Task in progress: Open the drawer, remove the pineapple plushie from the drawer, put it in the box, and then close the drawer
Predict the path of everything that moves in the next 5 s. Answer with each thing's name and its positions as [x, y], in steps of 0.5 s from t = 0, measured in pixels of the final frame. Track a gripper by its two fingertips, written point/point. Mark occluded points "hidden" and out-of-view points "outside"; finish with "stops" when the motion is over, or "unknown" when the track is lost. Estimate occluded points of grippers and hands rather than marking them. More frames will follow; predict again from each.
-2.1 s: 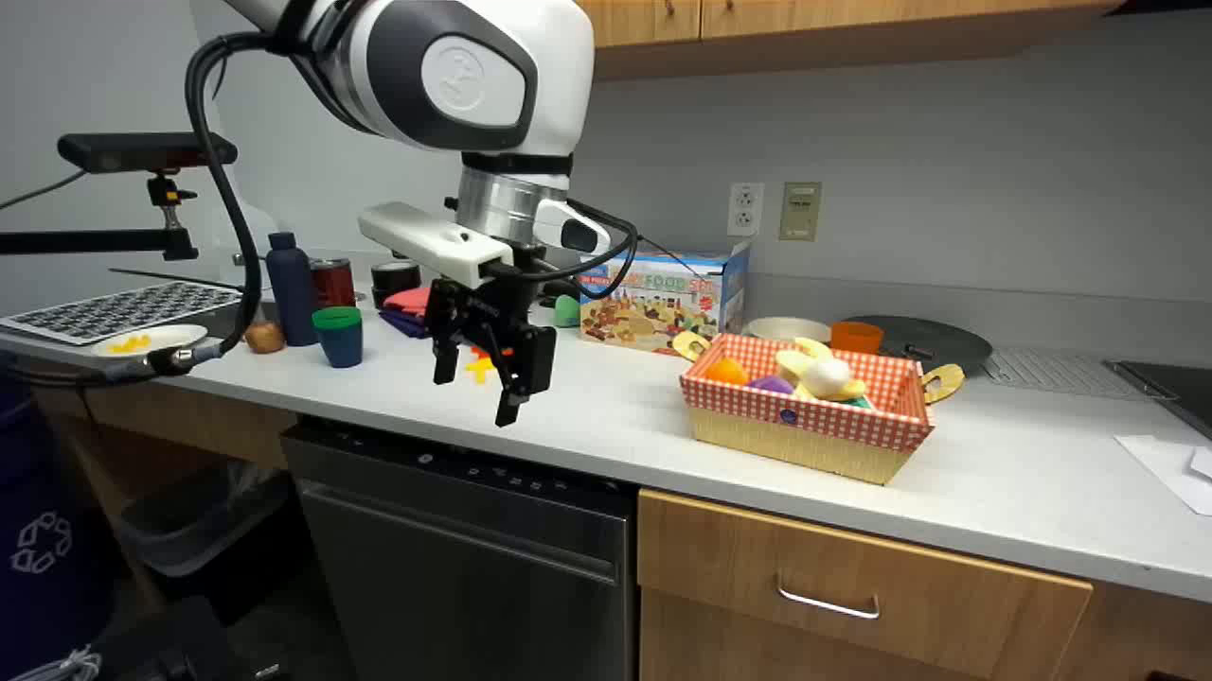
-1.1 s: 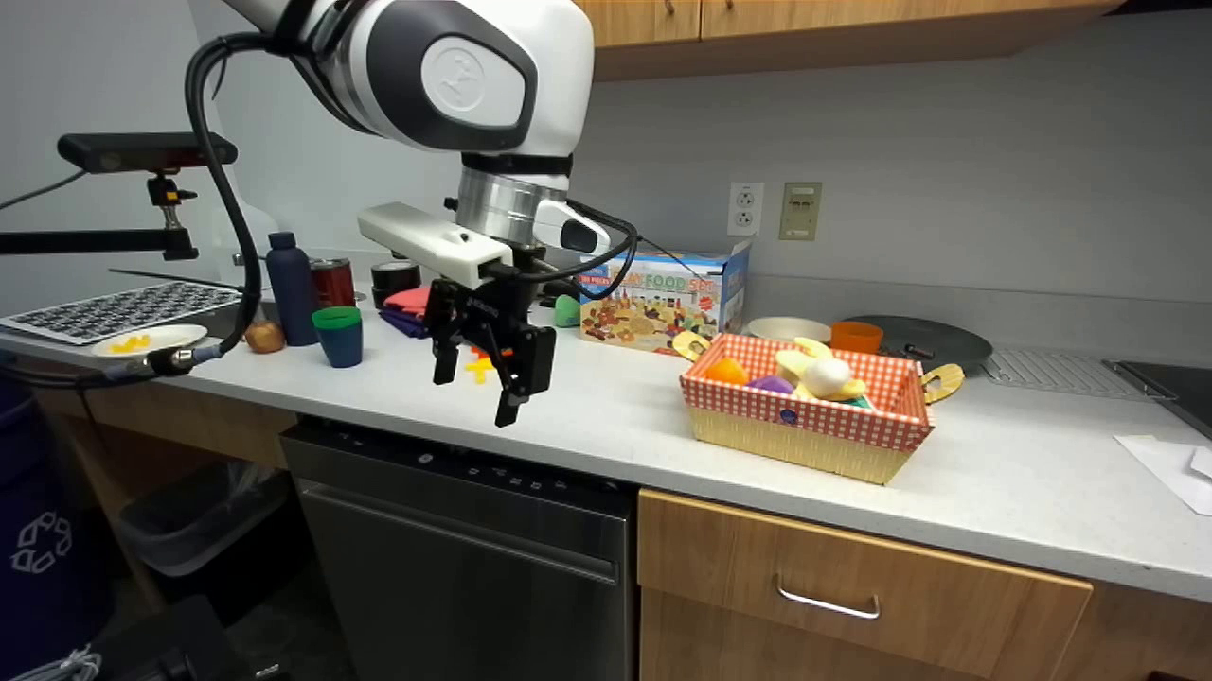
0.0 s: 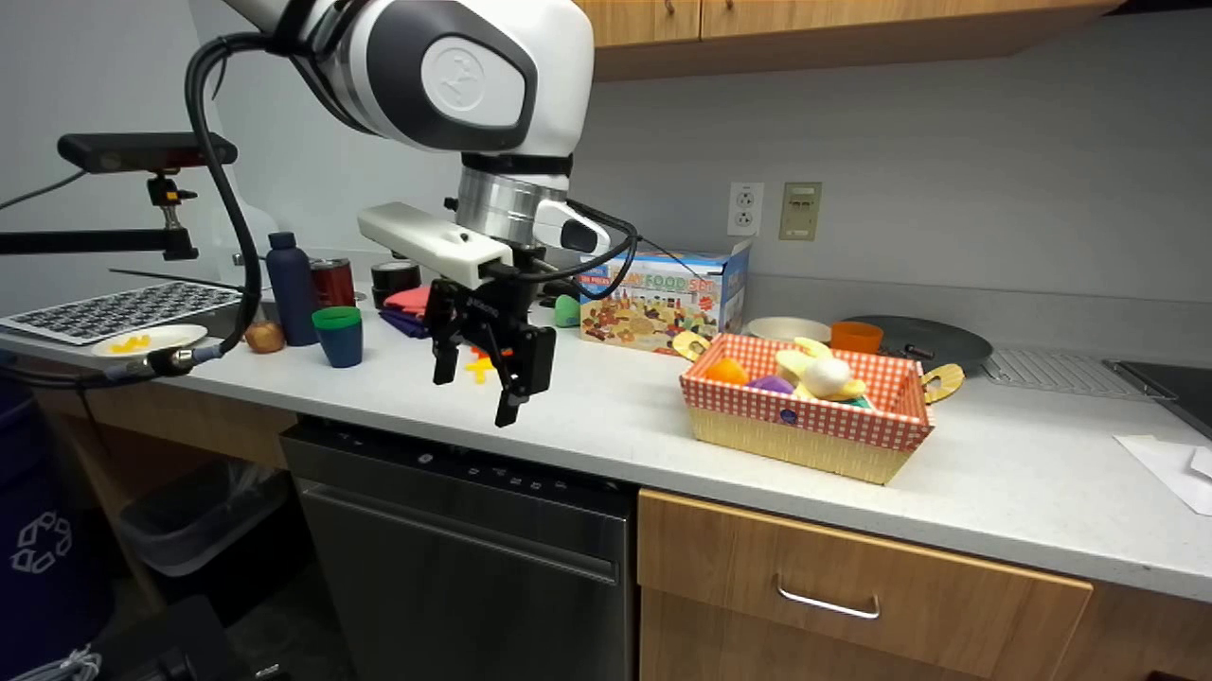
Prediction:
gripper: [505, 423]/[447, 385] [505, 423]/[447, 385] [505, 423]/[447, 385] [550, 418]/[496, 377] [625, 438]/[575, 385] [664, 448]/[618, 387] [802, 497]/[756, 417] [810, 509]/[766, 429] [820, 589]/[781, 503] [826, 673]/[791, 583] [824, 676]/[790, 586]

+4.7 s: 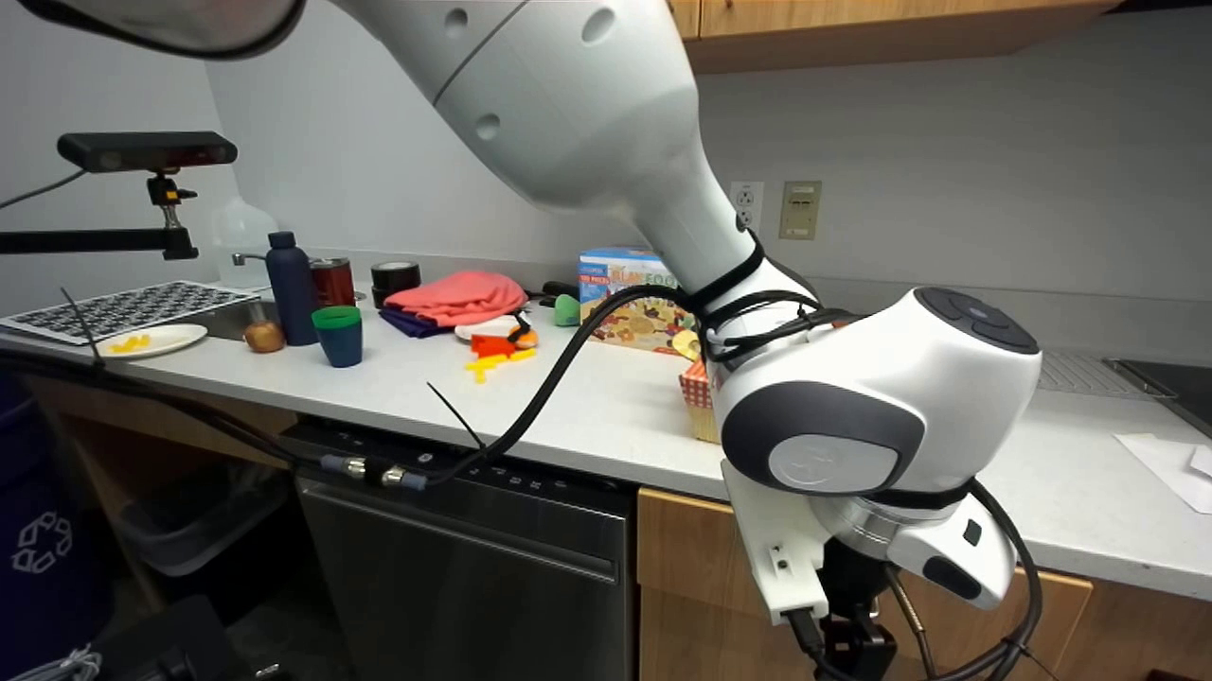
gripper: [825, 676]/[789, 586] outside/[802, 593] outside/[829, 599] outside/[829, 604] outside/[832, 606] outside/[835, 612] outside/[835, 612] outside/[835, 612] outside/[835, 611] outside/[838, 621] outside/[842, 664]

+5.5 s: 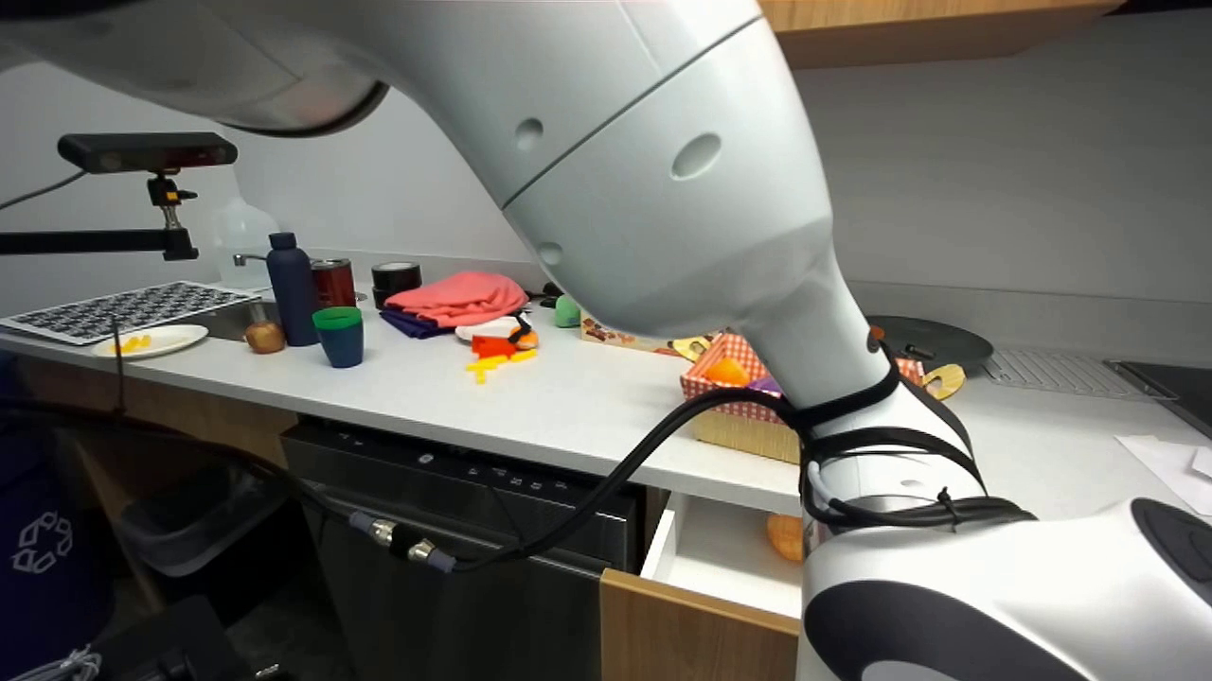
pineapple plushie: [814, 535] [814, 542] [816, 556] [819, 572] [821, 588] hidden hidden hidden hidden hidden hidden
gripper: outside outside outside outside outside outside outside outside outside outside outside/[739, 614]

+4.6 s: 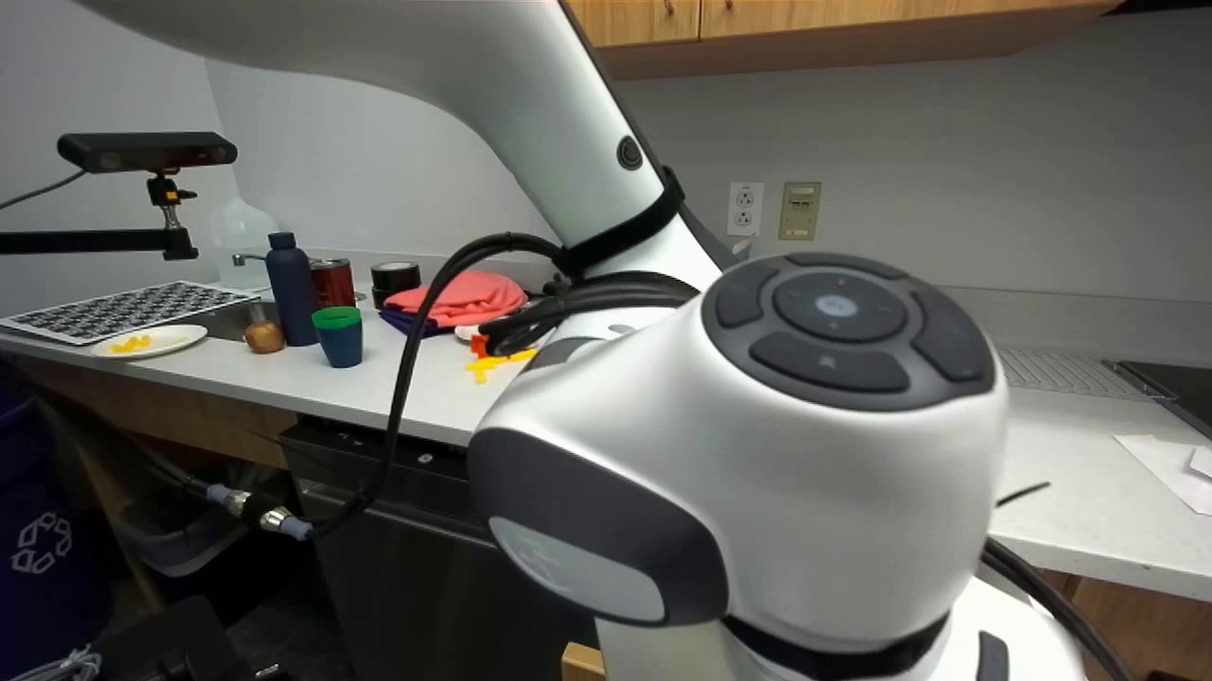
pineapple plushie: hidden hidden [822, 581] [822, 581] [822, 581] hidden hidden [818, 609] [819, 618] [821, 632] [824, 645]
gripper: outside outside/[723, 604] [769, 613]/[684, 552] [776, 612]/[690, 552] [842, 620]/[745, 569] outside/[783, 645] outside/[794, 674] outside outside [885, 647]/[784, 601] [869, 628]/[774, 583]

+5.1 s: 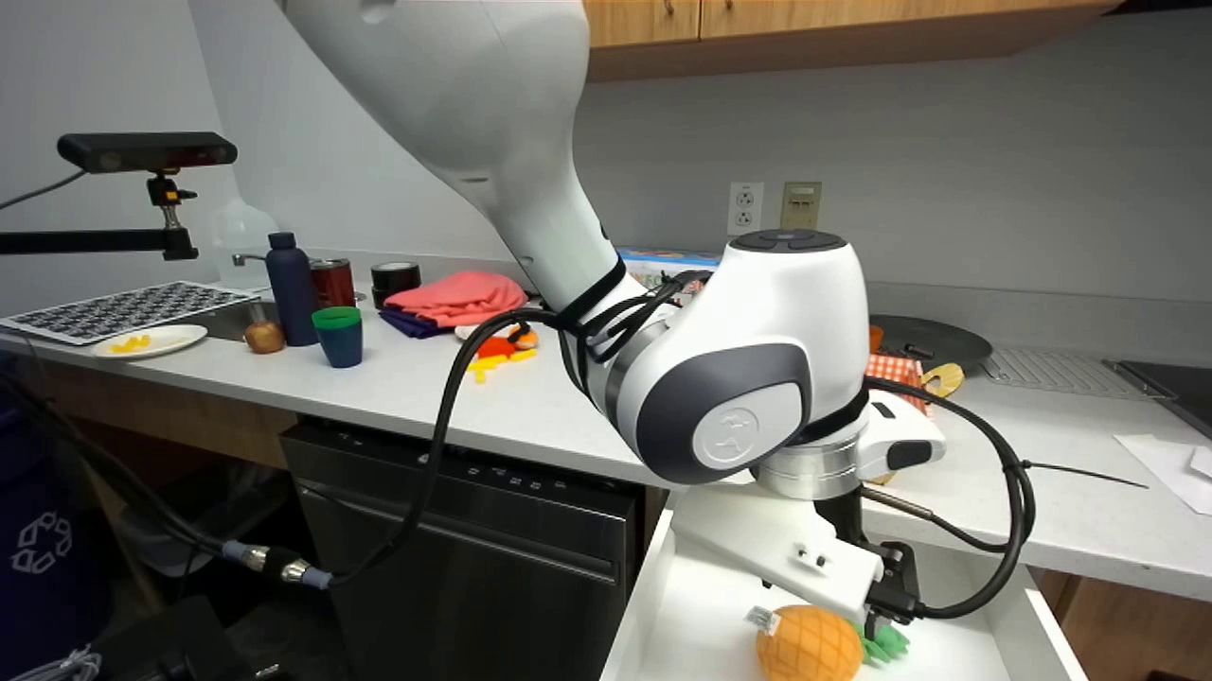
pineapple plushie: [824, 647] [824, 647] [820, 647] [824, 649] [859, 607] [923, 496] [902, 385] [841, 318] [800, 299] [805, 334] [809, 468]
gripper: [869, 628]/[774, 583] [859, 648]/[768, 602] [857, 664]/[770, 618] [841, 669]/[772, 630] [874, 676]/[843, 663] [942, 563]/[917, 560] [896, 367]/[875, 370] [828, 318]/[810, 321] [789, 297]/[773, 301] [818, 320]/[770, 326] [852, 324]/[759, 335]

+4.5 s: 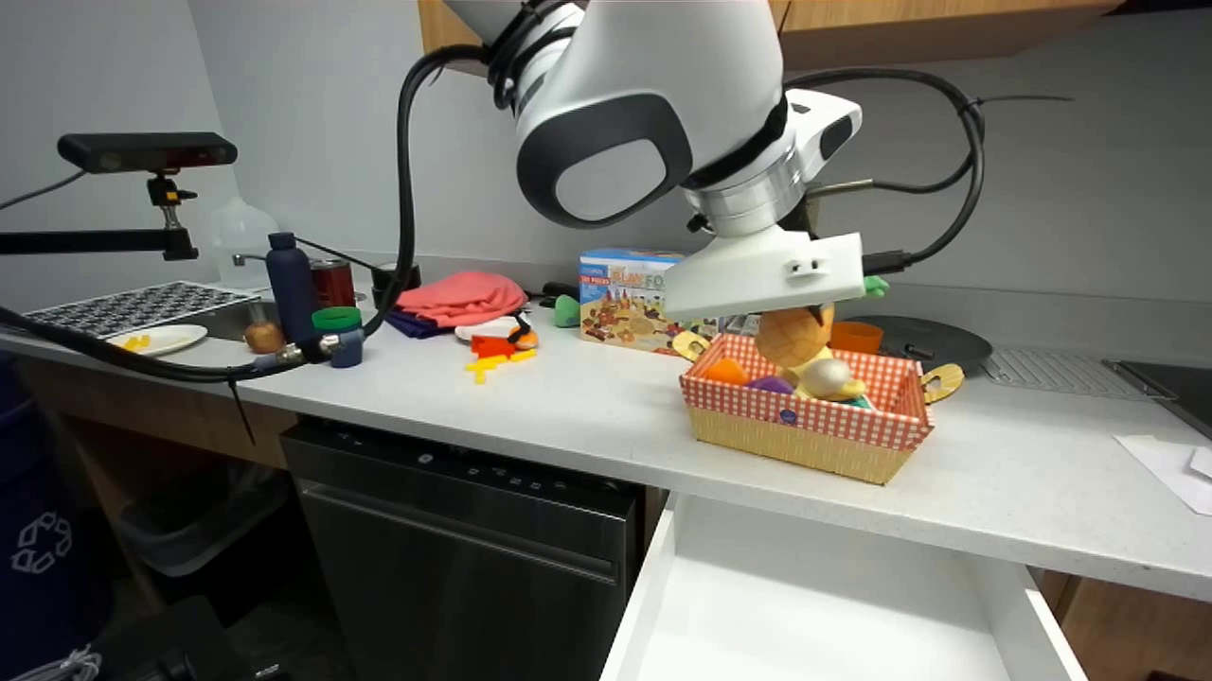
pineapple plushie: [805, 325] [808, 459] [812, 592] [813, 679] [810, 679] [810, 679] [810, 679] hidden hidden hidden hidden
gripper: [815, 319]/[771, 324] [851, 324]/[759, 334] [867, 348]/[769, 360] [828, 448]/[733, 448] [790, 510]/[707, 502] [802, 519]/[716, 509] [843, 667]/[747, 633] outside outside outside [883, 666]/[863, 661]

